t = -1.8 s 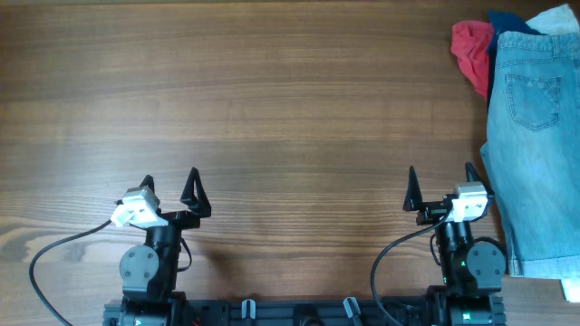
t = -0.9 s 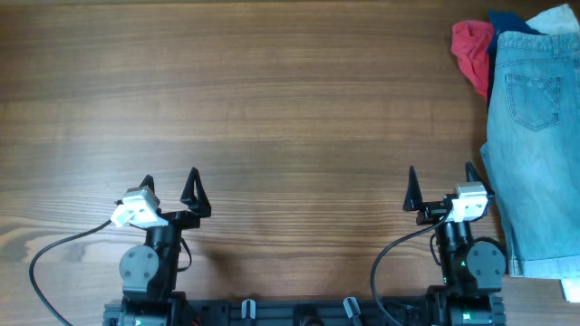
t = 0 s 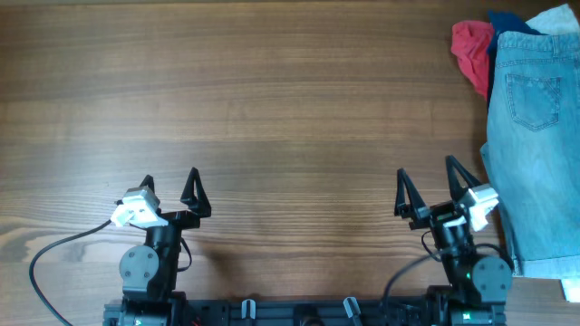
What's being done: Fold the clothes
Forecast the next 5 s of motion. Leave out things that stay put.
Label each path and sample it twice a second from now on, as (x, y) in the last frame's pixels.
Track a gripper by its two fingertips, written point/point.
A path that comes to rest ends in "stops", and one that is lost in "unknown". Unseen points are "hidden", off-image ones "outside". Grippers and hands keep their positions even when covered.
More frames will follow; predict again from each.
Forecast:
light blue denim shorts: (538, 154) (538, 154) (538, 154) (538, 154) (538, 154) (538, 154) (538, 154) (503, 132) (381, 125) (314, 148) (296, 153)
robot's right gripper: (402, 170)/(446, 157) (455, 64)/(513, 66) (491, 14)/(540, 22) (481, 64)/(522, 69) (500, 61)/(521, 65) (496, 68)/(519, 74) (507, 69)/(510, 70) (504, 39)/(507, 40) (287, 62)/(290, 61) (206, 131)/(209, 130) (231, 110)/(264, 104)

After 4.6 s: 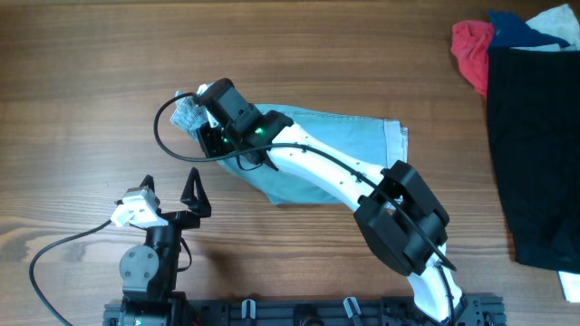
light blue denim shorts: (301, 152) (295, 153) (289, 155) (284, 156) (284, 156) (282, 155) (274, 152) (265, 148) (258, 142) (254, 138) (257, 137)
robot's left gripper: (152, 176)/(194, 170) (152, 176)/(194, 169) (148, 173)/(190, 166) (154, 161)/(201, 163) (128, 114)/(174, 105) (154, 148)/(185, 135) (187, 149)/(202, 145) (179, 153)/(180, 152) (146, 143)/(147, 142) (151, 140)/(152, 140) (162, 125)/(163, 124)
robot's right gripper: (200, 138)/(205, 136) (265, 90)/(304, 88) (356, 95)/(398, 103) (356, 94)/(397, 102) (356, 99)/(397, 108) (356, 99)/(397, 108) (356, 99)/(398, 109) (356, 106)/(397, 116) (339, 121)/(349, 123) (342, 137)/(342, 137) (360, 158)/(360, 158)

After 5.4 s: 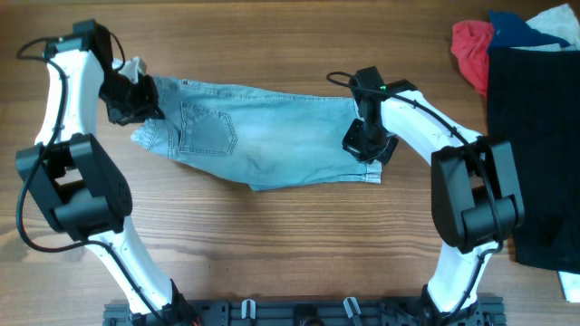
light blue denim shorts: (260, 135) (282, 137) (310, 136) (332, 137) (277, 133) (270, 118) (307, 111) (294, 115) (268, 120) (293, 116) (304, 114)
robot's left gripper: (161, 119)/(163, 119) (223, 109)/(224, 109) (283, 121)/(284, 121) (330, 118)/(331, 118) (179, 113)/(180, 112) (214, 81)/(215, 80) (276, 90)/(278, 90) (155, 111)/(157, 111) (187, 89)/(189, 89) (294, 81)/(295, 81) (315, 87)/(317, 87)
robot's right gripper: (361, 159)/(361, 159) (351, 150)/(356, 152) (379, 132)/(385, 136) (419, 114)/(425, 117) (424, 119)/(429, 122) (400, 109)/(405, 112) (411, 109)/(415, 111) (387, 115)/(389, 116) (367, 114)/(370, 115) (360, 119)/(361, 120) (361, 121)/(362, 122)

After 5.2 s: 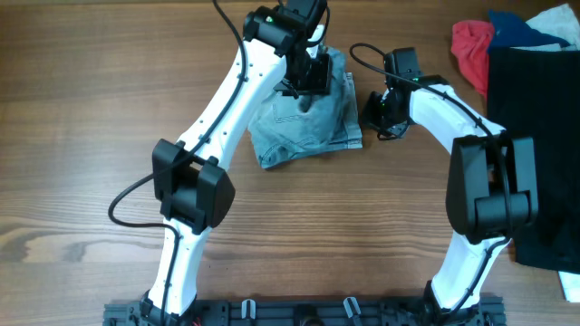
light blue denim shorts: (304, 114) (315, 114) (318, 114) (318, 113) (314, 113) (312, 115) (320, 117) (322, 118) stops
robot's left gripper: (305, 92)/(331, 91) (251, 89)/(293, 80) (258, 106)/(295, 99) (257, 113)/(293, 106) (271, 112)/(271, 112) (233, 112)/(251, 108) (226, 102)/(266, 94) (319, 130)/(319, 130) (310, 162)/(310, 162) (303, 147)/(303, 147) (294, 143)/(294, 143)
robot's right gripper: (367, 123)/(373, 126) (394, 86)/(417, 99) (377, 102)/(399, 115) (374, 119)/(397, 132) (368, 125)/(369, 125) (370, 133)/(372, 134) (382, 111)/(401, 122) (412, 103)/(413, 103) (394, 110)/(395, 110) (357, 141)/(357, 141) (383, 149)/(384, 149)

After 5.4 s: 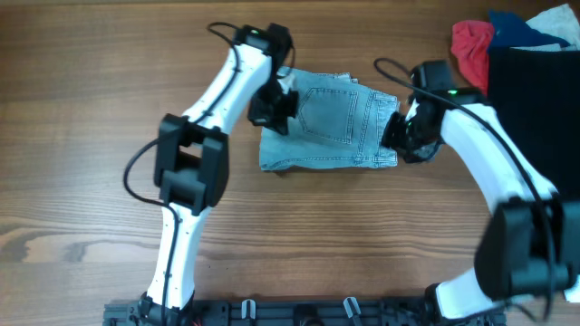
light blue denim shorts: (324, 121) (324, 121) (324, 121) (309, 104) (169, 90) (99, 70) (103, 61) (105, 57) (112, 53) stops
robot's left gripper: (287, 133)/(287, 133) (253, 103)/(278, 96) (264, 115)/(286, 108) (298, 113)/(299, 113) (111, 88)/(111, 88) (81, 117)/(81, 116) (120, 91)/(120, 90) (96, 96)/(96, 95) (116, 88)/(116, 87) (109, 91)/(111, 83) (95, 114)/(108, 76)
robot's right gripper: (382, 143)/(400, 152) (372, 114)/(411, 132) (371, 114)/(409, 131) (370, 116)/(409, 133) (371, 124)/(410, 139) (370, 118)/(409, 134) (371, 122)/(410, 137) stops

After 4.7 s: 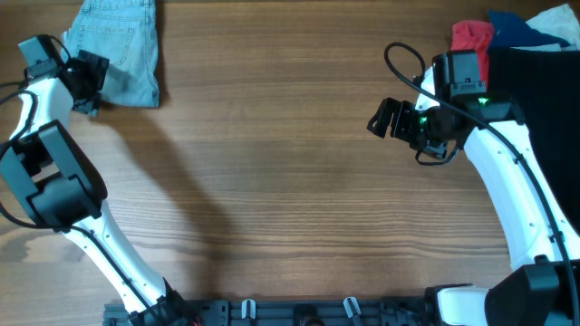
robot's left gripper: (100, 101)/(109, 66) (74, 94)/(94, 52) (159, 128)/(204, 120) (178, 143)/(218, 134) (180, 144)/(219, 134) (180, 144)/(219, 134) (180, 144)/(219, 134) (180, 145)/(219, 134) (180, 144)/(219, 134) (180, 145)/(219, 134) (196, 152)/(237, 153)
robot's right gripper: (371, 126)/(410, 142) (378, 116)/(419, 130) (452, 178)/(501, 195) (497, 158)/(488, 207) (500, 218)/(470, 267) (458, 172)/(443, 210) (453, 142)/(460, 160) (423, 161)/(455, 169) (421, 165)/(469, 166) stops

